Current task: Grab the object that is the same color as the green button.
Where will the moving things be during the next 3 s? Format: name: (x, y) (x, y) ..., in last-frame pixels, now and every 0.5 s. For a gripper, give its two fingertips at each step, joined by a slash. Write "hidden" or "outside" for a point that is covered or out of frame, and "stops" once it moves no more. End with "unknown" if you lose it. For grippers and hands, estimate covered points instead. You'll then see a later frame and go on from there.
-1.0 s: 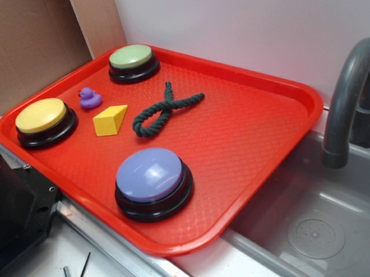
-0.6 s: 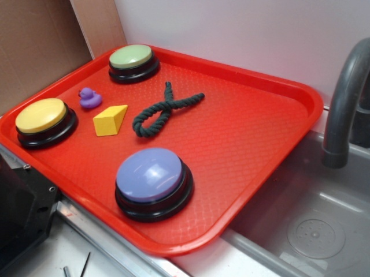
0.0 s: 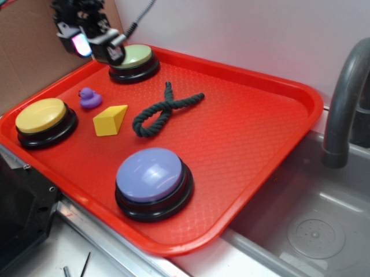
dark green rope: (162, 111) (162, 111) (162, 111) (162, 111) (162, 112) (155, 113) (144, 95)
robot's right gripper: (90, 56)/(117, 61) (116, 106)/(142, 111) (123, 109)/(150, 119) (141, 114)/(168, 125) (168, 121)/(191, 132) (159, 132)/(176, 135) (148, 71)/(163, 72)

